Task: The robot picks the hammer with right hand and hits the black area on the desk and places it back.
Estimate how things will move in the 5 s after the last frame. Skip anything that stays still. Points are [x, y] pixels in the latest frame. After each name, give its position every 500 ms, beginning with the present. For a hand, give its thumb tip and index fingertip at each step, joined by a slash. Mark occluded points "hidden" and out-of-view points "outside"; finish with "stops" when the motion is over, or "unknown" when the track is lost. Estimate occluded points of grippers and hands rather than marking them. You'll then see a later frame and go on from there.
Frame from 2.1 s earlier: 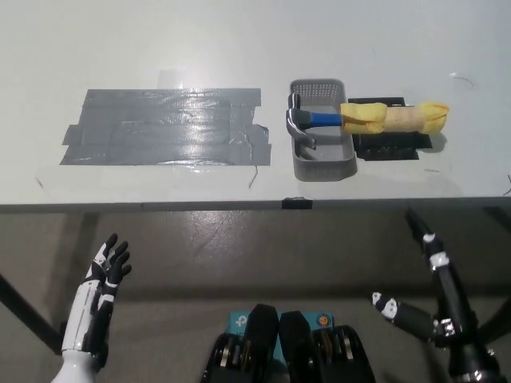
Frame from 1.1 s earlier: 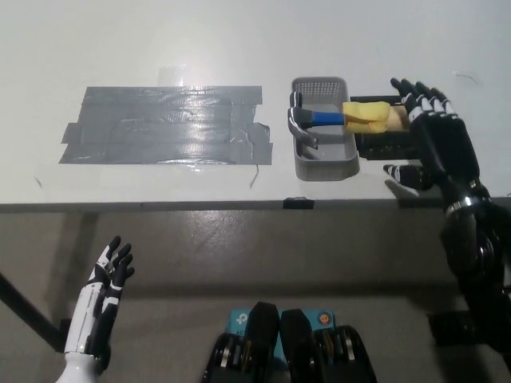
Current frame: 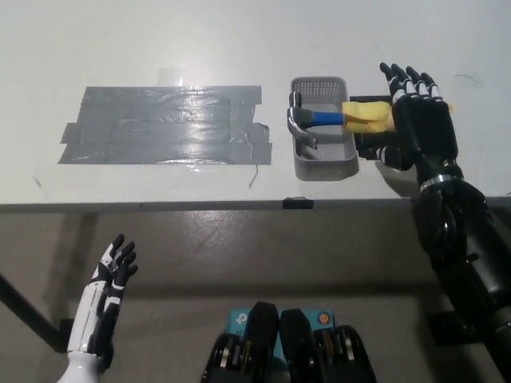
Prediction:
claw hammer with yellow-wrapped blue handle: [369, 119] [369, 119] [369, 119] [369, 119] [369, 119] [371, 119] [371, 112] [379, 79] [422, 65] [483, 73] [476, 69]
left robot hand: [135, 267]/[121, 236] [135, 266]/[121, 235] [135, 265]/[122, 234] [136, 263]/[122, 233] [136, 262]/[122, 231] [136, 260]/[123, 229] [136, 257]/[123, 226] [137, 256]/[125, 225] [138, 253]/[125, 222] [137, 250]/[124, 219] [137, 246]/[125, 215]
right robot hand: [366, 155]/[382, 65] [364, 154]/[380, 68] [363, 149]/[379, 58] [365, 148]/[377, 58] [365, 150]/[376, 70] [368, 147]/[373, 93] [371, 139]/[379, 76] [374, 113]/[389, 41] [421, 101]/[433, 40] [493, 106]/[498, 57] [497, 107]/[489, 49]

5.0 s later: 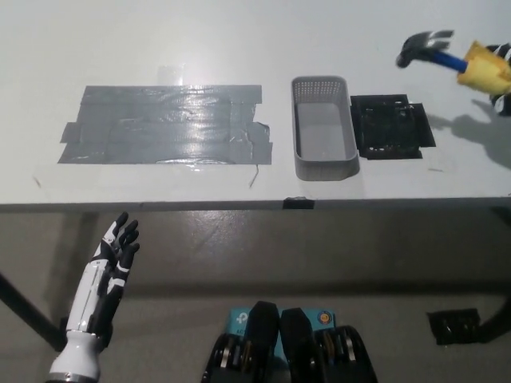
claw hammer with yellow-wrapped blue handle: [476, 69] [461, 114] [467, 120] [470, 55] hidden [463, 132] [450, 129] [432, 126] [433, 127] [437, 124] [441, 120]
left robot hand: [137, 246]/[125, 215] [137, 247]/[125, 215] [136, 246]/[125, 215] [136, 243]/[125, 212] [137, 238]/[125, 206] [135, 237]/[124, 205] [133, 237]/[122, 205] [133, 238]/[122, 206] [130, 236]/[118, 205] stops
right robot hand: [497, 107]/[489, 49] [474, 143]/[471, 98] [480, 150]/[475, 106] [486, 89]/[486, 41] outside [476, 161]/[467, 116] [459, 154]/[451, 109] [430, 147]/[427, 100] [424, 147]/[429, 91] [442, 90]/[466, 16] [461, 46]/[500, 3]

